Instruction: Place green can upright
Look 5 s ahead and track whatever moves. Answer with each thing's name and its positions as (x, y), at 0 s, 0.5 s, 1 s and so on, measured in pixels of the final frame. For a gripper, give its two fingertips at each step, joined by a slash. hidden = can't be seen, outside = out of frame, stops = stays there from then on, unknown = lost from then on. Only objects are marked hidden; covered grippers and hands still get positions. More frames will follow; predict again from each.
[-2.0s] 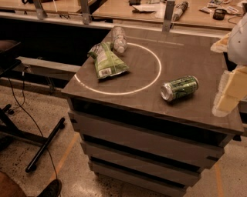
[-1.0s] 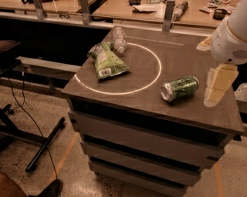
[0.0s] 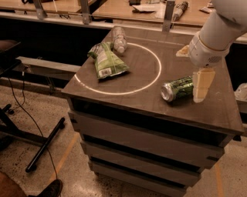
green can: (180, 89) (180, 89) (180, 89) (180, 90) (178, 89) (175, 81) (174, 67) (174, 67) (179, 69) (182, 71) (181, 70)
robot gripper: (177, 55)/(198, 101) (176, 59)/(199, 103) (177, 66)/(199, 103) (178, 73)/(197, 100) (178, 78)/(191, 96) (175, 69)/(191, 88) (174, 55)/(189, 75) (174, 54)/(189, 75) (177, 55)/(192, 75) (178, 55)/(195, 75) (175, 53)/(193, 70)

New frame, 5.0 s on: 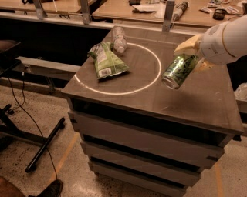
green can: (181, 70) (181, 70) (183, 67) (184, 65) (183, 65) (179, 65) (175, 66) (172, 68) (169, 70) stops
robot gripper: (175, 53)/(193, 70) (175, 52)/(193, 70) (178, 49)/(193, 65) (180, 47)/(192, 61) (179, 47)/(190, 56) (173, 50)/(184, 52) (168, 54)/(179, 51) (163, 59)/(177, 53) (159, 62)/(174, 54) (156, 64)/(184, 55) (157, 65)/(199, 55)

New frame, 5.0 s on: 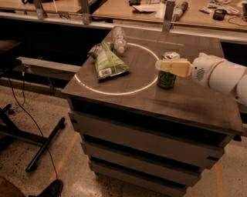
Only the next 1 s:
robot gripper: (157, 65)/(199, 55) (169, 60)/(208, 54) (178, 54)/(214, 53)

